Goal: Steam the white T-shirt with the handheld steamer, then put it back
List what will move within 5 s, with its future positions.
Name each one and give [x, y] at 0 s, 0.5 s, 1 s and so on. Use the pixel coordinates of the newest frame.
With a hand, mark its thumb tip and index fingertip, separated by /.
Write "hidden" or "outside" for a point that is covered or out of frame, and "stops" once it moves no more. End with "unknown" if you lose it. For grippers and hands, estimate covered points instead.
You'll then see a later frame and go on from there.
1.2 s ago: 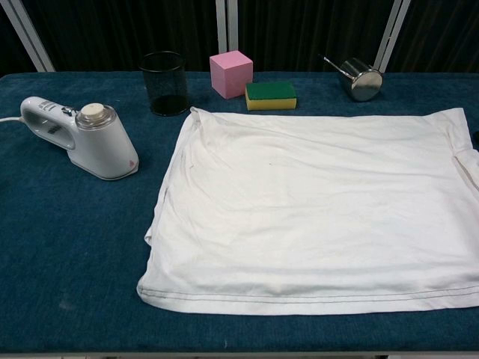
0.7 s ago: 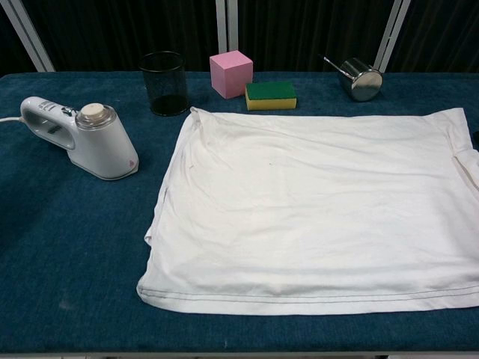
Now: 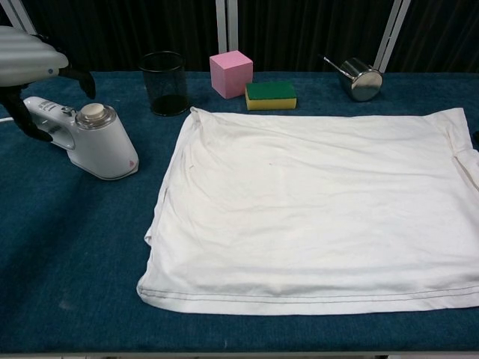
white handheld steamer: [85, 138] [85, 138] [85, 138] [83, 141] [82, 142] [90, 126] [164, 141] [229, 169] [216, 162] [189, 143] [207, 169]
left robot hand: [51, 140]/[92, 97] [56, 147]/[90, 106] [57, 155]/[85, 113] [67, 156]/[78, 125] [73, 160]/[75, 130] [82, 150]/[80, 115] [148, 159]/[158, 125] [209, 180]/[230, 151] [201, 176]/[217, 148] [177, 163]/[188, 132] [192, 185]/[205, 154]
right robot hand: outside outside outside outside outside [467, 163]/[478, 135] [444, 190]/[478, 164] [432, 209]/[478, 184] [434, 208]/[478, 184] [437, 203]/[478, 179] [441, 201]/[478, 177]

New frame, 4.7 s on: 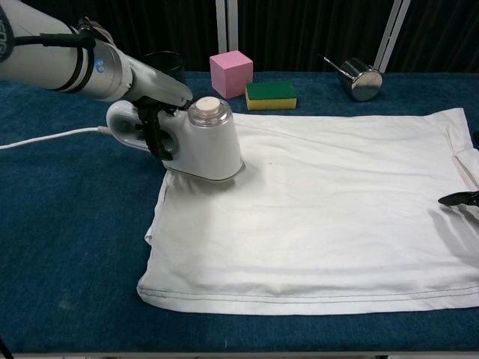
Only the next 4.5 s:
white handheld steamer: [183, 138] [223, 190] [158, 165] [171, 181] [181, 195] [121, 175] [71, 136] [69, 150] stops
left robot hand: [171, 159]/[180, 126] [207, 203]/[222, 172] [145, 183]/[156, 151] [155, 197]/[168, 164] [162, 211]/[177, 178] [108, 194]/[116, 160] [63, 159]/[59, 125] [62, 165]/[67, 128] [50, 165]/[79, 105] outside
right robot hand: [439, 200]/[478, 177] [442, 202]/[478, 177] [439, 200]/[478, 175] [438, 199]/[478, 174] [439, 198]/[478, 173] [444, 188]/[478, 163] [465, 157]/[478, 132] [467, 155]/[478, 130] outside outside

